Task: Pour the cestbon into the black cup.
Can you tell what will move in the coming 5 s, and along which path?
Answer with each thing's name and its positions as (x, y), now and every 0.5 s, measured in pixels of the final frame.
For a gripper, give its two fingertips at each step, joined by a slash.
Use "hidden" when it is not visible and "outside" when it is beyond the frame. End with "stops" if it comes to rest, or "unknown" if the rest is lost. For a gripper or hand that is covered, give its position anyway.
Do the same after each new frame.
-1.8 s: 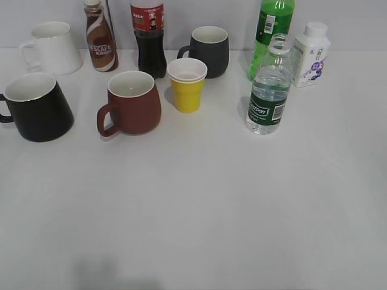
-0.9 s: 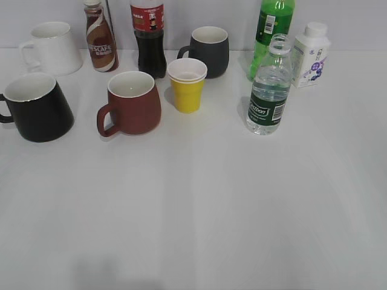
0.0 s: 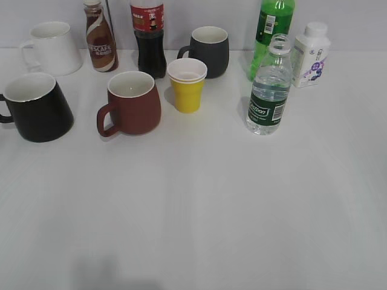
black mug with white interior: (36, 108) (36, 108) (36, 108) (36, 108) (36, 108) (32, 97) (29, 86) (24, 71) (15, 42) (10, 29) (17, 34)
robot's left gripper: outside outside outside outside outside/(1, 122) outside/(7, 108) (6, 101)/(10, 101) outside outside outside outside
robot's right gripper: outside outside outside outside outside outside outside outside outside (284, 100)/(323, 90) (260, 103)/(298, 98)

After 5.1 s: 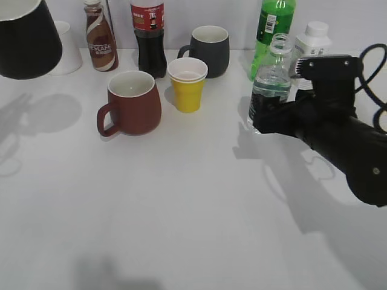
black mug with white interior: (18, 35) (48, 56) (79, 78) (103, 96) (125, 114) (142, 129) (143, 131) (128, 115) (104, 86) (79, 58) (60, 76)
clear Cestbon water bottle: (270, 86) (255, 62) (241, 38) (228, 33) (215, 33) (205, 33) (201, 28) (207, 22) (219, 16) (230, 9) (261, 24)
robot's left gripper: outside outside (33, 35)/(36, 36) (113, 79)/(115, 80) (124, 88)/(126, 89) (127, 89)/(129, 91) (128, 91)/(130, 93) (129, 91)/(131, 93) (127, 87)/(130, 89) (74, 38)/(77, 39) (1, 42)/(3, 41)
robot's right gripper: (258, 101)/(295, 97) (248, 95)/(279, 93) (224, 67)/(247, 51) (196, 46)/(207, 10) (195, 46)/(194, 8) (198, 45)/(191, 8) (202, 41)/(195, 4) (201, 33)/outside (200, 40)/(205, 2) (196, 10)/outside (268, 30)/(295, 25)

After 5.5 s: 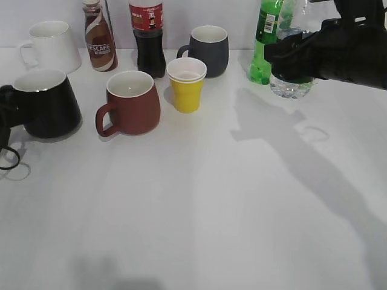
clear Cestbon water bottle: (296, 43) (296, 43) (296, 43) (296, 43) (280, 56) (270, 82) (267, 91) stops
robot's left gripper: (15, 91)/(17, 91) (17, 97)/(21, 97) (11, 97)/(21, 97) (4, 104)/(18, 104) outside/(15, 116) outside/(2, 95) outside outside outside stops
robot's right gripper: (270, 51)/(296, 45) (270, 51)/(295, 45) (270, 51)/(295, 46) (270, 51)/(295, 46) (257, 60)/(281, 54) (245, 99)/(266, 95) (246, 72)/(281, 62) (306, 4)/outside outside outside outside

